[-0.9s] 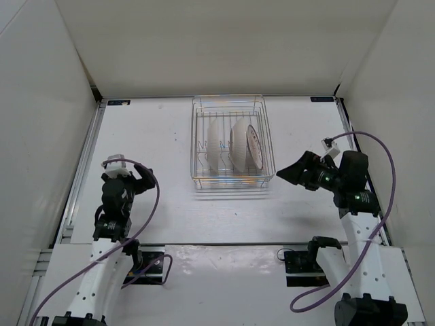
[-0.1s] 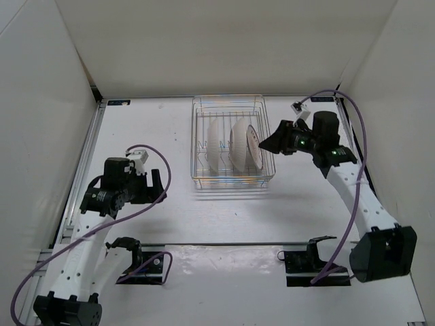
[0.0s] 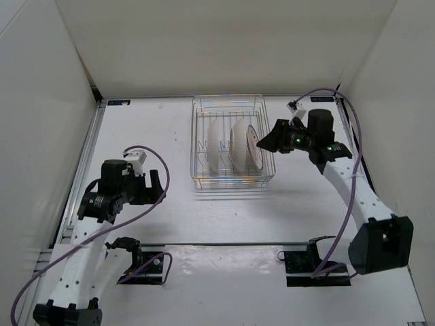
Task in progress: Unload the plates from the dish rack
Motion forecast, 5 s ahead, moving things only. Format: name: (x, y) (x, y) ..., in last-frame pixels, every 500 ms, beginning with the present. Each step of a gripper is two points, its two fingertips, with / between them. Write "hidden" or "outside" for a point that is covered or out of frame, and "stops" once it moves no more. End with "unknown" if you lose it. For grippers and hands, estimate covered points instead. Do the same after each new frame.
flower-patterned plate with brown rim: (239, 145) (239, 145) (240, 145) (240, 145) (237, 140) (248, 143) (249, 143) (249, 143) (246, 142) stops
small plate with dark rim: (254, 147) (254, 147) (253, 148) (251, 149) (256, 145) (257, 145) hidden hidden (258, 145) (260, 142) (261, 142)
robot's right gripper: (257, 144)/(263, 144) (242, 144)/(251, 144) (240, 139)/(243, 139) (239, 140)/(241, 140) (237, 128)/(238, 128) (239, 104)/(241, 104) (250, 131)/(260, 132) (254, 133)/(265, 134) (250, 133)/(251, 133) (246, 131)/(246, 131) (244, 129)/(244, 129)

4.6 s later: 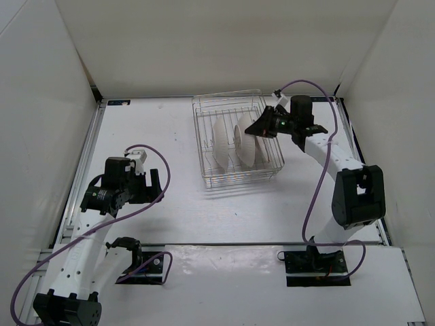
flower-patterned plate with brown rim: (245, 140) (245, 139) (245, 138) (248, 133) (248, 127) (300, 132) (310, 158) (317, 181) (320, 190) (315, 189) (319, 192)
robot's right gripper: (245, 131)/(245, 131) (244, 128)/(244, 128) (246, 127)/(246, 127) (247, 115)/(247, 115) (248, 114)/(248, 114) (294, 127)/(294, 127) (308, 182)/(308, 182) (306, 176)/(306, 176) (299, 171)/(307, 172) (298, 159)/(307, 161) (274, 158)/(287, 158)

